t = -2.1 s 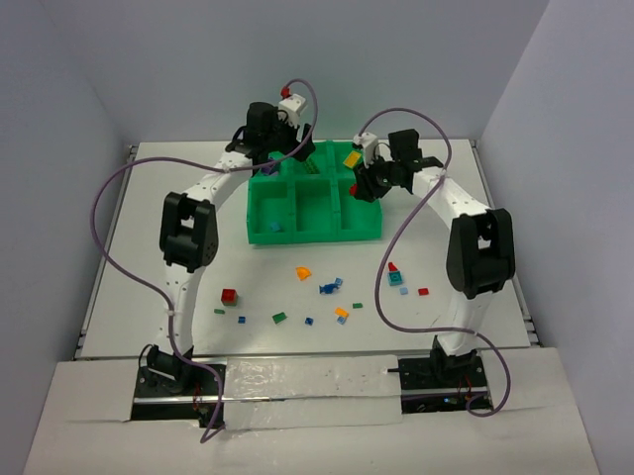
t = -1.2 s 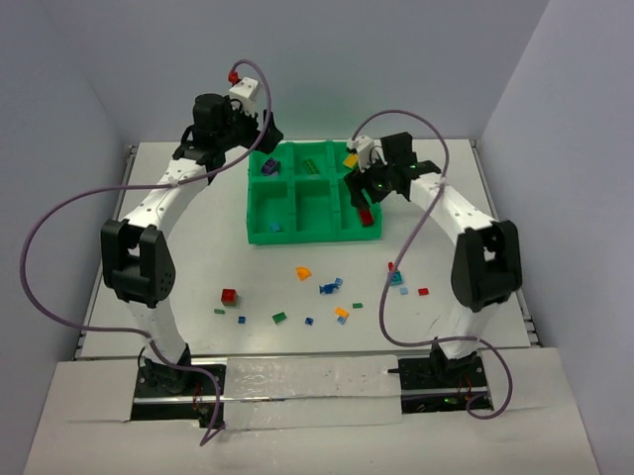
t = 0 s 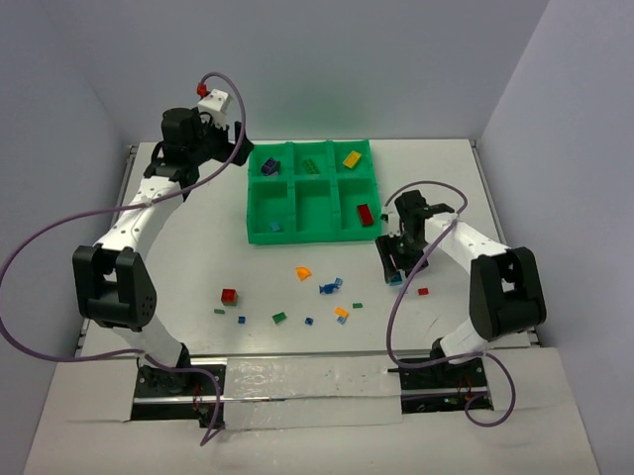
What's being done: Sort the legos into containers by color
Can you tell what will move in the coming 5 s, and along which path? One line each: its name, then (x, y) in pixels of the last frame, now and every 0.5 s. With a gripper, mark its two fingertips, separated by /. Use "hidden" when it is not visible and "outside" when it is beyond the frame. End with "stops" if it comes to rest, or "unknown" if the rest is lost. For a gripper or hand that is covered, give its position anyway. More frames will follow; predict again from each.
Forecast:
teal square brick: (395, 278) (396, 278) (392, 267) (365, 241) (317, 214) (271, 189) (271, 194) (270, 208) stops
robot's left gripper: (227, 135)/(252, 145) (225, 136)/(250, 145) (225, 140)/(251, 149) (213, 143)/(239, 147) (200, 153)/(225, 155) (195, 168)/(222, 171) (200, 188)/(224, 199) (215, 235)/(224, 259) (233, 267)/(232, 294) (234, 278)/(230, 304) (232, 285)/(229, 305)
robot's right gripper: (387, 281)/(406, 276) (389, 282)/(405, 279) (390, 280)/(400, 278) (360, 204)/(369, 200) (286, 186)/(292, 179) (273, 197)/(278, 189) (271, 202)/(279, 191) (267, 209)/(283, 189) (315, 153)/(339, 140) (331, 172)/(356, 161) (338, 172)/(363, 162)

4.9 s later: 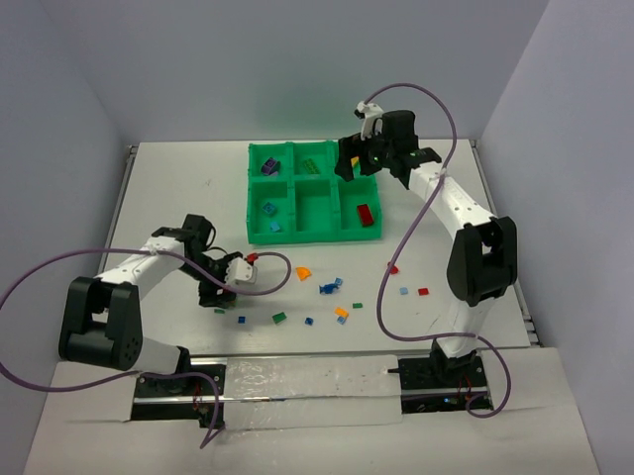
red square brick: (229, 296) (230, 291) (246, 238) (260, 203) (268, 189) (273, 185) (274, 186) (268, 179) (250, 165) (239, 155) (243, 158)
green square brick: (230, 300) (231, 295) (250, 242) (265, 207) (275, 192) (281, 187) (282, 188) (284, 187) (293, 190) (310, 159) (309, 166)
robot's left gripper: (232, 283)/(228, 307) (232, 286)/(230, 298) (249, 229)/(251, 240) (265, 186)/(268, 195) (273, 180)/(275, 189) (275, 184)/(277, 194) (276, 186)/(278, 195) (275, 182)/(278, 191) (249, 163)/(253, 171) (239, 153)/(246, 160) (242, 156)/(250, 163)
robot's right gripper: (336, 170)/(361, 160) (340, 174)/(365, 164) (333, 186)/(350, 169) (297, 202)/(297, 173) (285, 208)/(281, 180) (280, 203)/(278, 186) (277, 197)/(276, 187) (279, 198)/(278, 188) (295, 201)/(295, 192) (305, 160)/(312, 153) (303, 161)/(315, 152)

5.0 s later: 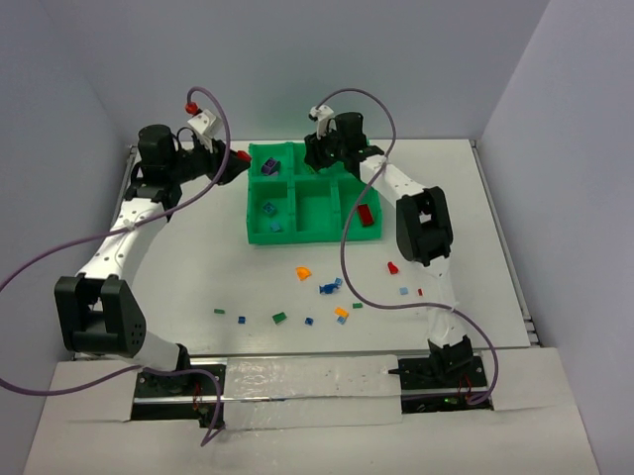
red square brick: (243, 157) (251, 172) (267, 178) (283, 182) (300, 183) (335, 175) hidden hidden (354, 199) (347, 207) (348, 203)
robot's left gripper: (242, 156)/(249, 163) (250, 170)/(256, 178) (271, 177)/(276, 188) (280, 178)/(285, 190) (282, 179)/(287, 190) (264, 166)/(282, 195) (253, 184)/(273, 210) (245, 186)/(266, 207) (244, 187)/(265, 208) (260, 230)/(265, 256) (277, 267)/(270, 292)
robot's right gripper: (303, 161)/(314, 153) (296, 154)/(313, 144) (279, 158)/(289, 152) (275, 185)/(285, 180) (277, 186)/(280, 185) (327, 176)/(331, 176) (357, 163)/(363, 161) (357, 179)/(362, 177) (352, 200)/(357, 197) (346, 205)/(363, 193) (351, 184)/(371, 170)

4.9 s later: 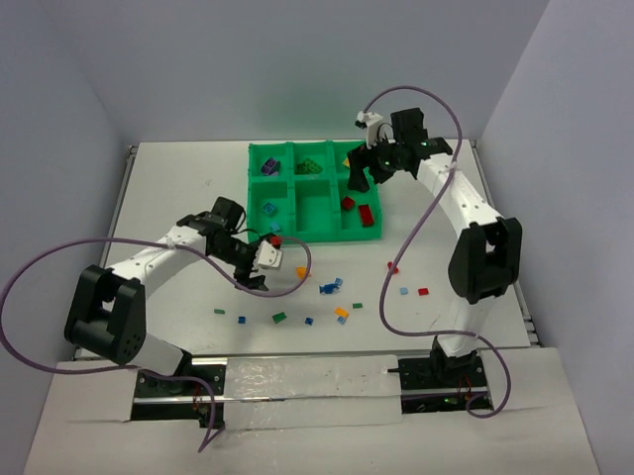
dark blue curved piece: (328, 288) (328, 288) (328, 288) (328, 288) (328, 288) (328, 287) (325, 281) (299, 202) (296, 175) (302, 190) (306, 200)
robot's left gripper: (275, 264)/(269, 290) (276, 275)/(270, 297) (274, 267)/(272, 287) (311, 268)/(310, 283) (322, 272)/(322, 289) (328, 280)/(327, 294) (330, 285)/(330, 286) (296, 186)/(296, 187) (294, 177)/(295, 178) (303, 190)/(303, 190) (305, 200)/(306, 201)
robot's right gripper: (349, 187)/(369, 173) (367, 197)/(388, 183) (372, 207)/(394, 192) (376, 215)/(397, 200) (380, 215)/(402, 201) (385, 222)/(408, 207) (385, 224)/(407, 209) (380, 211)/(403, 198) (375, 192)/(397, 183) (375, 183)/(397, 174) (388, 199)/(408, 188)

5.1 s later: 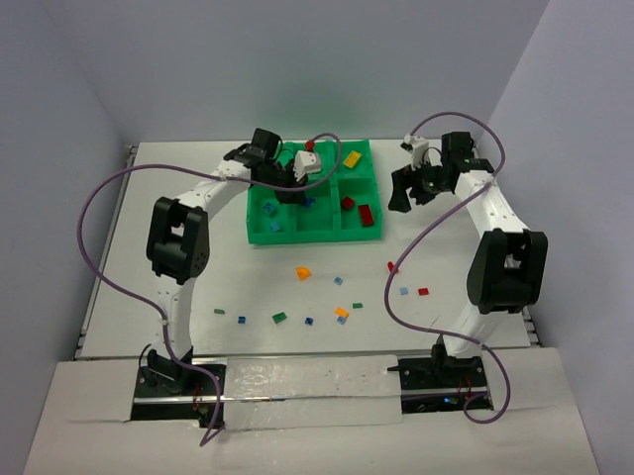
dark blue curved piece: (307, 202) (313, 223) stops
small red tapered piece: (392, 267) (392, 267) (392, 267) (392, 267) (386, 255) (379, 242) (355, 209) (345, 224) stops
robot's left gripper: (306, 201)/(306, 202) (303, 198)/(307, 211) (298, 157)/(311, 178) (286, 152)/(303, 172) (280, 154)/(297, 175) (275, 158)/(292, 178) (269, 153)/(288, 174) stops
robot's right gripper: (389, 207)/(409, 196) (394, 224)/(409, 211) (385, 256)/(396, 244) (386, 266)/(398, 257) (387, 268)/(393, 264) (373, 239)/(375, 238) (351, 200)/(362, 192) (398, 222)/(412, 205) (425, 287)/(425, 267) (427, 291)/(423, 271) (427, 299)/(421, 280)

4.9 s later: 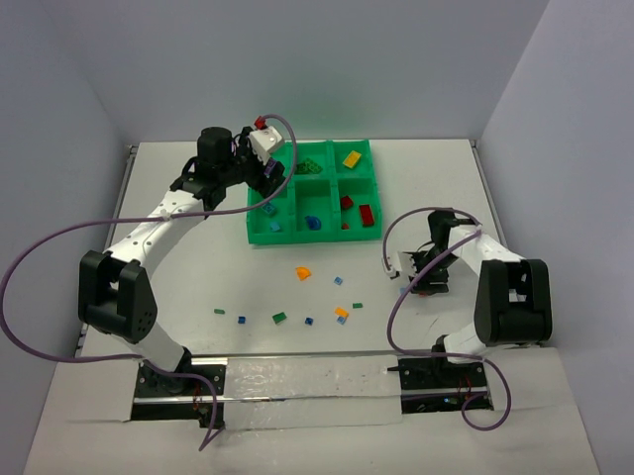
small flat red tile: (423, 291) hidden hidden hidden hidden (357, 206) (353, 211) (349, 217) stops
robot's left gripper: (267, 156)/(286, 178) (267, 157)/(286, 179) (266, 158)/(286, 181) (260, 154)/(284, 172) (245, 162)/(270, 174) (245, 193)/(264, 208) (251, 218)/(259, 242) (288, 244)/(283, 273) (305, 257)/(295, 280) (305, 264)/(297, 282) (306, 269)/(300, 280)
robot's right gripper: (428, 295)/(422, 275) (424, 301)/(420, 287) (420, 290)/(419, 286) (377, 216)/(377, 212) (346, 189)/(348, 186) (346, 191)/(352, 184) (344, 196)/(359, 182) (364, 164)/(385, 151) (369, 168)/(390, 155) (370, 171)/(392, 157) (372, 176)/(394, 162)

